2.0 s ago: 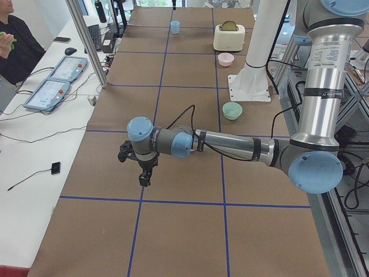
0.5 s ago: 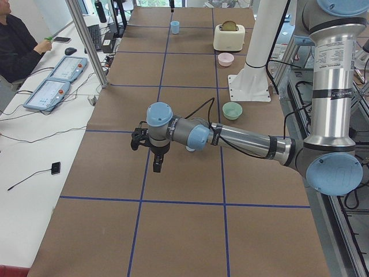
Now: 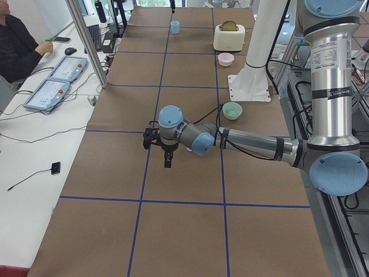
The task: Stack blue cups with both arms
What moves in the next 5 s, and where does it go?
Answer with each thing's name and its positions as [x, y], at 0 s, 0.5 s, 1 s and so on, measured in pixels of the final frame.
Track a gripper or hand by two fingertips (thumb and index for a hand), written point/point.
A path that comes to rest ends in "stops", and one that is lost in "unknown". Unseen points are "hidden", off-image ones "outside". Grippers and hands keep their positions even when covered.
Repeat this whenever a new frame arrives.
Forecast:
light blue cup: [191, 143] [191, 143] [191, 143] [191, 143] [191, 143] [191, 143] [191, 143] [191, 142] [191, 141] [188, 133] [184, 123]
person's hand: [50, 42]/[53, 45] [58, 46]/[62, 47] [66, 50]/[71, 48] [72, 54]/[77, 50] stops
robot's left gripper: [168, 165]/[170, 148] [174, 161]/[175, 144] [180, 157]/[180, 141] [185, 156]/[186, 140] [190, 154]/[191, 139] [190, 155]/[190, 141] [191, 150]/[191, 139] [191, 147]/[191, 141] [190, 145]/[191, 143] [190, 141]/[190, 141] [185, 129]/[185, 128]
robot's right gripper: [174, 13]/[172, 7] [175, 15]/[173, 10] [174, 19]/[171, 14] stops

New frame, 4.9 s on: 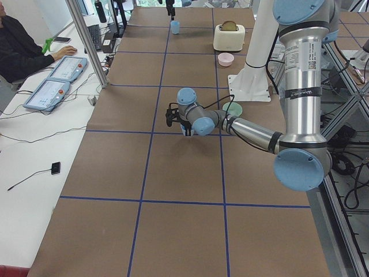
light blue cup: [187, 128] [176, 109] [165, 92] [165, 86] [167, 81] [172, 81] [176, 80] stops
robot's left gripper: [188, 133]/[188, 133] [175, 109]/[175, 109] [165, 94]/[165, 94] [162, 86]/[162, 86] [167, 83]/[167, 83] [174, 82]/[174, 82] [176, 82]/[176, 82] [173, 83]/[174, 76] [167, 88]/[170, 77] [155, 98]/[158, 87] [147, 113]/[152, 100]

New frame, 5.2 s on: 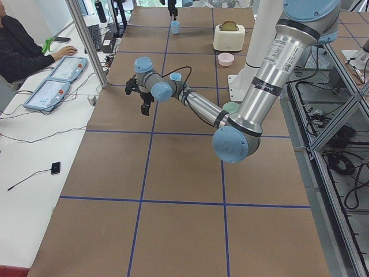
light blue cup: [175, 27] [175, 27] [175, 27] [175, 27] [174, 27] [173, 28] [170, 29] [167, 30] [164, 32] [164, 40] [166, 50]
robot's left gripper: [147, 115]/[152, 103] [148, 118]/[153, 105] [148, 118]/[153, 105] [148, 118]/[153, 106] [148, 118]/[153, 106] [148, 118]/[153, 106] [148, 118]/[153, 106] [148, 118]/[153, 106] [148, 120]/[153, 108] [148, 121]/[152, 108] [145, 123]/[151, 110]
robot's right gripper: [176, 20]/[172, 16] [175, 21]/[171, 17] [174, 22]/[171, 19] [175, 24]/[172, 21] [175, 25]/[173, 23] [173, 24]/[173, 24] [170, 24]/[169, 24] [164, 22]/[164, 22] [162, 27]/[162, 27] [161, 35]/[161, 35] [165, 45]/[165, 45]

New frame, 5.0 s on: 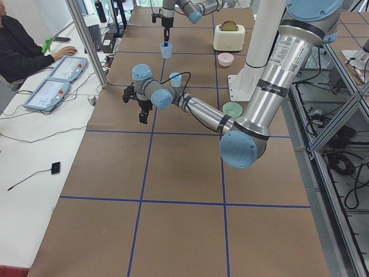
light blue cup: [166, 50] [170, 57] [174, 65] [176, 71] [176, 75] stops
robot's left gripper: [145, 123]/[151, 110] [143, 130]/[148, 117] [143, 132]/[148, 119] [143, 132]/[148, 119] [143, 132]/[148, 120] [142, 132]/[148, 119] [138, 137]/[144, 123] [130, 153]/[139, 139] [124, 179]/[134, 162] [125, 191]/[134, 172] [133, 194]/[141, 174]
robot's right gripper: [166, 46]/[166, 46] [173, 58]/[173, 58] [176, 63]/[176, 63] [176, 66]/[176, 66] [175, 67]/[175, 67] [175, 67]/[174, 63] [163, 53]/[162, 47] [156, 38]/[156, 32] [153, 29]/[153, 23] [160, 14]/[161, 9] [176, 6]/[177, 2]

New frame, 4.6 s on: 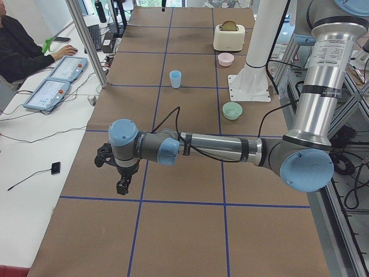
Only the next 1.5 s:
robot's left gripper: [126, 192]/[135, 172] [136, 194]/[143, 174] [142, 194]/[148, 174] [145, 196]/[151, 176]
robot's right gripper: [164, 11]/[165, 7] [178, 6]/[179, 1] [182, 5]/[183, 0] [183, 5]/[184, 1]

